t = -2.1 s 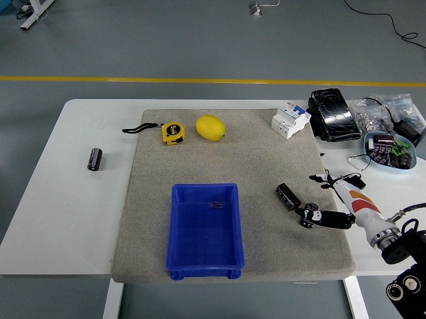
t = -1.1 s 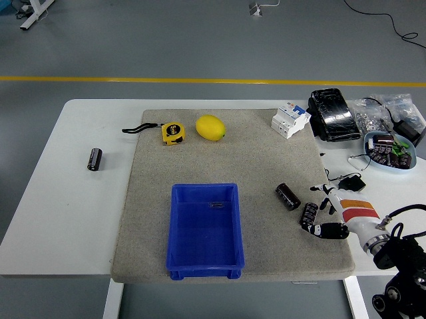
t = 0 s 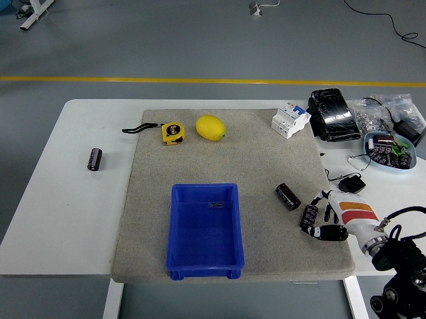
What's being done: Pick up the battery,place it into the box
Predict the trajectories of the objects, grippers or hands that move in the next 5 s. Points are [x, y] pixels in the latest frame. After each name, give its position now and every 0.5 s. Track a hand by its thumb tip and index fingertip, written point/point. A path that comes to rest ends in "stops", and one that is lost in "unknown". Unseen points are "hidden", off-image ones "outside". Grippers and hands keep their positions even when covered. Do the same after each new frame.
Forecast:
black cylindrical battery: [309, 217] [304, 218] [278, 214] [221, 227] [203, 247] [205, 253] stops
white and black robot hand: [302, 229]/[312, 205] [296, 229]/[308, 205] [272, 228]/[281, 199] [218, 243]/[219, 211] [208, 241]/[200, 198] [247, 211]/[235, 166] [281, 207]/[264, 168] [288, 211]/[268, 175] [290, 207]/[269, 173] [296, 212]/[272, 179] [302, 212]/[277, 182]

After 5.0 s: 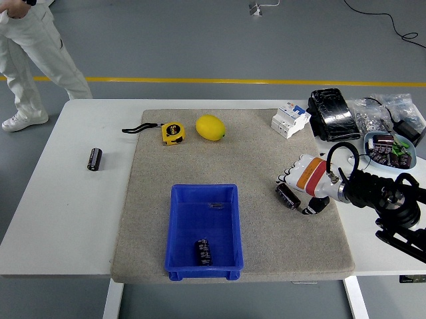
black cylindrical battery: [288, 197] [289, 199] [291, 202] [292, 203] [287, 197] [248, 177] [208, 195] [198, 217] [205, 228] [205, 226] [199, 222]
white and black robot hand: [302, 212]/[277, 182] [302, 212]/[279, 186] [302, 212]/[280, 188] [302, 213]/[281, 189] [298, 208]/[277, 182] [259, 193]/[241, 160] [219, 212]/[203, 176] [208, 229]/[192, 192] [211, 218]/[192, 177] [212, 177]/[200, 124] [251, 131]/[245, 75]

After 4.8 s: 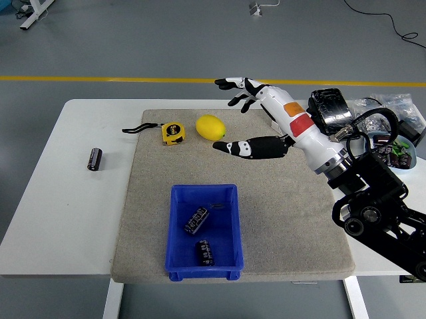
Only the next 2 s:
black cylindrical battery: [197, 221] [203, 225] [204, 225] [200, 222] [208, 227]
white and black robot hand: [214, 145]/[215, 82] [307, 110]/[290, 63] [394, 68]/[356, 74] [415, 83]/[377, 89] [409, 95]/[373, 100]

